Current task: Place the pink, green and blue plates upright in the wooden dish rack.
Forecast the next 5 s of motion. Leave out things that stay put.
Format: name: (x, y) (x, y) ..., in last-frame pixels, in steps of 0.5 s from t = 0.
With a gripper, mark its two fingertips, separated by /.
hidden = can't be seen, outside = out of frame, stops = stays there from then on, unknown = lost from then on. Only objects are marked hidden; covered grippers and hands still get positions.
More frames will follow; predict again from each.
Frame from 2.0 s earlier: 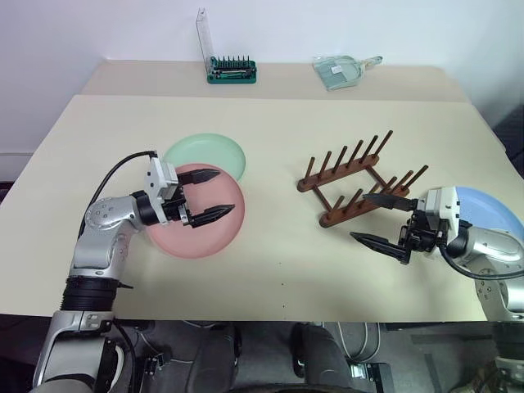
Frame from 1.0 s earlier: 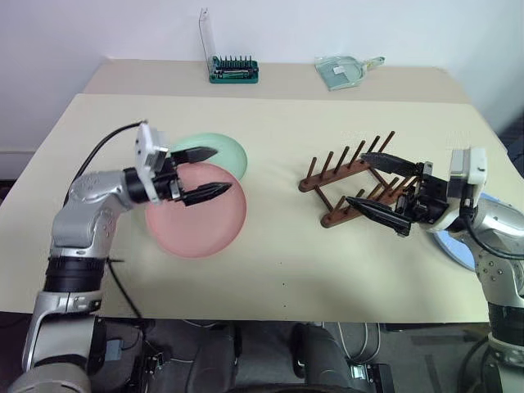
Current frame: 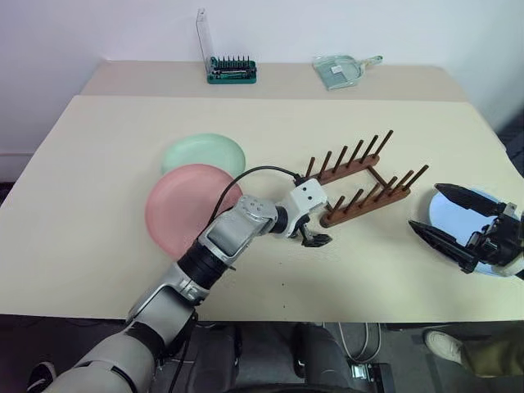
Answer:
wooden dish rack: (359, 182) (361, 182) (363, 182) (368, 198) (367, 201) (362, 197) (359, 195) (357, 191) (353, 174) (351, 169) (351, 169)
left gripper: (321, 208)/(332, 239) (327, 208)/(338, 227) (320, 206)/(327, 220) (317, 215)/(320, 229) (322, 213)/(326, 225) (329, 204)/(332, 213) (323, 233)/(326, 238) (327, 232)/(329, 237) (322, 201)/(324, 206) (327, 209)/(330, 214) (301, 166)/(310, 198)
right gripper: (434, 186)/(409, 221) (435, 188)/(406, 223) (431, 183)/(403, 219) (439, 219)/(415, 253) (422, 224)/(405, 248) (401, 231)/(393, 242) (385, 246)/(382, 250) (377, 228)/(376, 232) (369, 204)/(368, 208) (365, 216)/(363, 220) (384, 179)/(362, 210)

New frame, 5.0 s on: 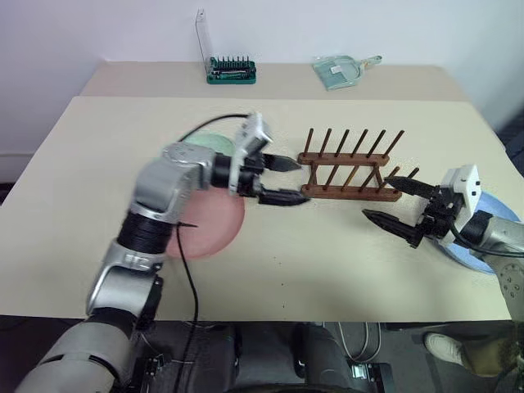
pink plate: (195, 211) (195, 211) (195, 211) (195, 212) (209, 183) (242, 106) (274, 29) (282, 11) (293, 14) (322, 20) (369, 17)
left gripper: (301, 166)/(310, 198) (180, 118)/(190, 124) (153, 182)/(163, 184) (150, 215)/(159, 214) (168, 194)/(174, 193) (200, 137)/(205, 134) (232, 80)/(236, 75) (243, 66)/(247, 60) (253, 68)/(256, 62) (274, 71)/(280, 65) (273, 78)/(289, 79)
right gripper: (384, 179)/(362, 210) (351, 172)/(333, 205) (336, 175)/(320, 209) (335, 179)/(319, 212) (336, 163)/(319, 201) (324, 124)/(307, 171) (313, 84)/(295, 142) (315, 67)/(303, 117) (306, 70)/(299, 108) (302, 84)/(303, 101) (347, 59)/(351, 66)

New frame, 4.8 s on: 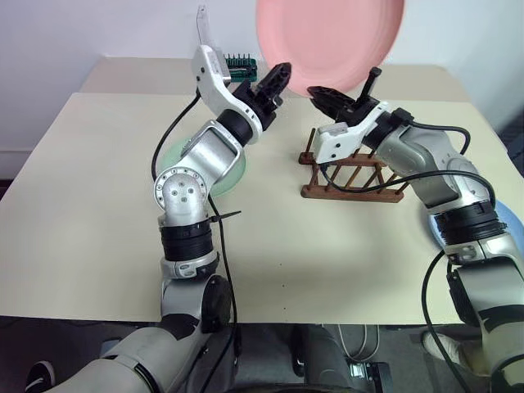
wooden dish rack: (351, 169) (351, 169) (355, 168) (359, 168) (363, 167) (358, 165) (354, 163) stops
pink plate: (330, 19) (427, 13) (442, 46) (436, 89) (431, 131) (422, 132) (416, 135) stops
green plate: (202, 166) (202, 166) (202, 166) (202, 166) (202, 166) (202, 166) (202, 166) (202, 166) (202, 166) (214, 167) (220, 123)
left gripper: (282, 70)/(290, 63) (260, 90)/(288, 102) (252, 95)/(281, 116) (249, 98)/(273, 123) (245, 100)/(264, 130) (236, 102)/(258, 128) (226, 105)/(249, 124) (185, 124)/(204, 129) (163, 159)/(174, 156) (177, 170)/(185, 168) (181, 135)/(186, 132)
right gripper: (307, 88)/(310, 98) (408, 15)/(413, 16) (434, 31)/(438, 32) (441, 69)/(445, 71) (449, 107)/(451, 111) outside outside outside (376, 107)/(367, 65) (363, 107)/(359, 68) (340, 96)/(327, 107)

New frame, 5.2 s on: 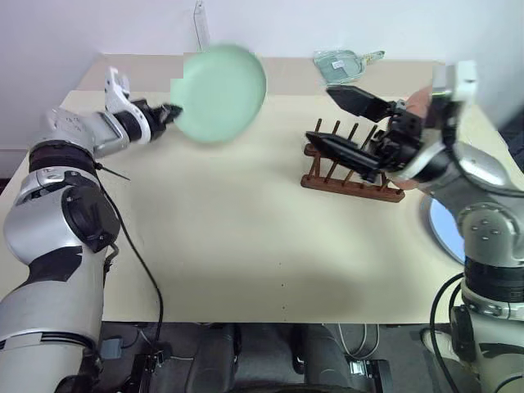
green plate: (219, 93) (255, 37) (285, 30) (300, 34) hidden (412, 34) (396, 75) (393, 81) (386, 98) (379, 118) (375, 128)
left gripper: (178, 112)/(183, 108) (207, 69)/(210, 63) (224, 61)/(228, 54) (232, 64)/(242, 56) (194, 61)/(228, 52) (220, 84)/(251, 108) (228, 101)/(248, 131) (221, 106)/(242, 132) stops
right gripper: (327, 89)/(305, 133) (284, 74)/(266, 133) (280, 80)/(274, 123) (275, 106)/(279, 117) (377, 0)/(382, 0) (432, 0)/(436, 0) (409, 22)/(413, 25) (408, 25)/(411, 29) (402, 44)/(405, 47) (398, 47)/(404, 48) (398, 33)/(406, 31)

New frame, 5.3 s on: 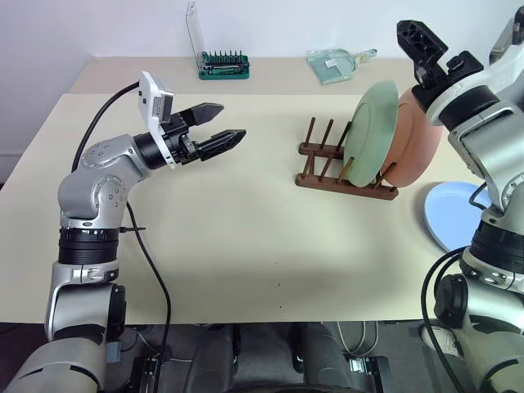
blue plate: (480, 231) (480, 229) (480, 228) (481, 226) (481, 88) (400, 29) (344, 66) (350, 84) (338, 115) (329, 128) (329, 128)
left gripper: (224, 106)/(246, 131) (235, 121)/(252, 152) (248, 140)/(258, 178) (260, 159)/(264, 204) (259, 151)/(265, 195) (253, 144)/(263, 187) (238, 141)/(248, 183) (224, 115)/(240, 153) (226, 118)/(241, 155) stops
right gripper: (398, 25)/(407, 21) (418, 84)/(423, 83) (437, 165)/(438, 168) (455, 247)/(452, 253) (486, 91)/(487, 93) (422, 8)/(425, 9) (356, 43)/(360, 45) (358, 66)/(362, 66) (342, 102)/(346, 102) (337, 88)/(345, 88) (377, 46)/(396, 47)

